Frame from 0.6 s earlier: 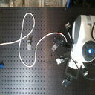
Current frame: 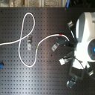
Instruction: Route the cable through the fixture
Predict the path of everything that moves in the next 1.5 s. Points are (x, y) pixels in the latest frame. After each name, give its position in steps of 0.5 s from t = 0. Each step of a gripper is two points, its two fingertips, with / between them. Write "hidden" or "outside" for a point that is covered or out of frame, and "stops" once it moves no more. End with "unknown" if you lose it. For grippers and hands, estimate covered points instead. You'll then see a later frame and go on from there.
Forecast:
robot's right gripper: (75, 49)/(75, 48) (80, 46)/(80, 45) (80, 44)/(80, 43) (78, 43)/(78, 42)

